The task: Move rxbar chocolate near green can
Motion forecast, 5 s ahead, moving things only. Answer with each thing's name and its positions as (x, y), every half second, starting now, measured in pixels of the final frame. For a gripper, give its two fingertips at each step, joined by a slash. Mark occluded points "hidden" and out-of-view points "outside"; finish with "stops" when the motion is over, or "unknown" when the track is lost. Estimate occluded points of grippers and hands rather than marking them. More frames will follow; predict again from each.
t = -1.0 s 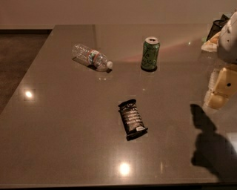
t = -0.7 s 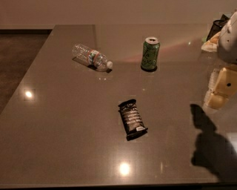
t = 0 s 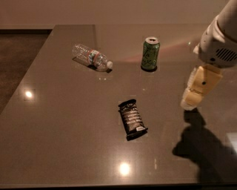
black chocolate rxbar: (132, 119) (132, 119) (132, 119) (132, 119) (132, 119) (132, 119) (134, 118) (137, 115) (144, 107) (156, 94) (163, 84)
robot gripper: (186, 108)/(190, 86) (160, 108)/(171, 88) (139, 111)/(154, 92) (131, 116)/(148, 97) (125, 121)/(144, 102) (120, 126)/(141, 108) (123, 125)/(139, 111) (129, 122)/(138, 113) (137, 113)/(144, 106) (153, 95)/(157, 91) (163, 84)/(166, 81)

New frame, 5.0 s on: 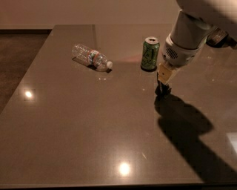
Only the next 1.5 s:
black chocolate rxbar: (163, 84) (161, 78) (160, 76) (160, 76)
robot gripper: (163, 84)/(166, 81) (161, 77)/(164, 75) (160, 75)/(163, 72) (160, 75)/(163, 73)

